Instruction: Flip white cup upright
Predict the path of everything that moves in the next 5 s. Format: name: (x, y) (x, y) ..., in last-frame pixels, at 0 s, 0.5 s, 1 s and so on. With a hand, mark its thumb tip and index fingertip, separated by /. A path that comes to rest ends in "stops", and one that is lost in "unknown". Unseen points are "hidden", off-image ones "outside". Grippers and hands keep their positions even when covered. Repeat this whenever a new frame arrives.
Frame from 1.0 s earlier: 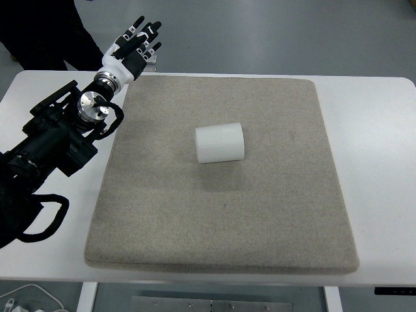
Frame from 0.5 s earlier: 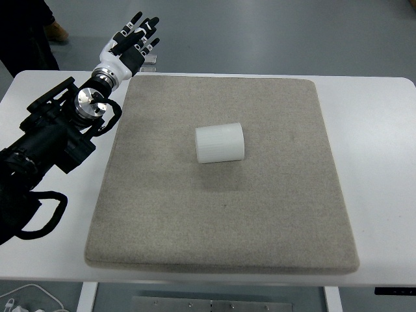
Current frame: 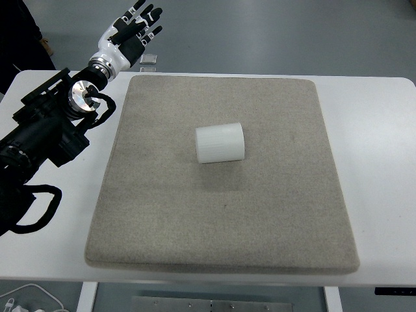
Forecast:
white cup: (220, 143) (220, 143) (220, 143) (220, 143) (220, 143) (220, 143) (218, 145) (222, 122) (231, 83) (221, 65) (201, 55)
black and white robot hand: (161, 10)/(144, 0) (220, 38)/(212, 0) (217, 99)/(234, 47) (217, 120)/(236, 72) (217, 141)/(239, 96) (217, 161)/(241, 120) (219, 164)/(242, 127) (226, 142)/(244, 104) (237, 101)/(243, 58) (226, 79)/(218, 36) (204, 64)/(184, 29)

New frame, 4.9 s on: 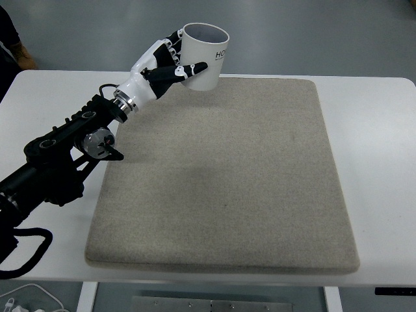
white cup: (203, 57) (188, 49) (185, 61) (191, 83) (195, 94) (196, 97) (192, 109) (188, 120) stops
black and white robot hand: (207, 65)/(188, 30) (192, 58)/(169, 25) (190, 71)/(170, 34) (195, 95)/(183, 54) (199, 107)/(189, 66) (200, 111)/(191, 68) (201, 111)/(192, 66) (200, 102)/(192, 54) (190, 62)/(179, 26) (166, 10)/(149, 0) (138, 12)/(112, 0)

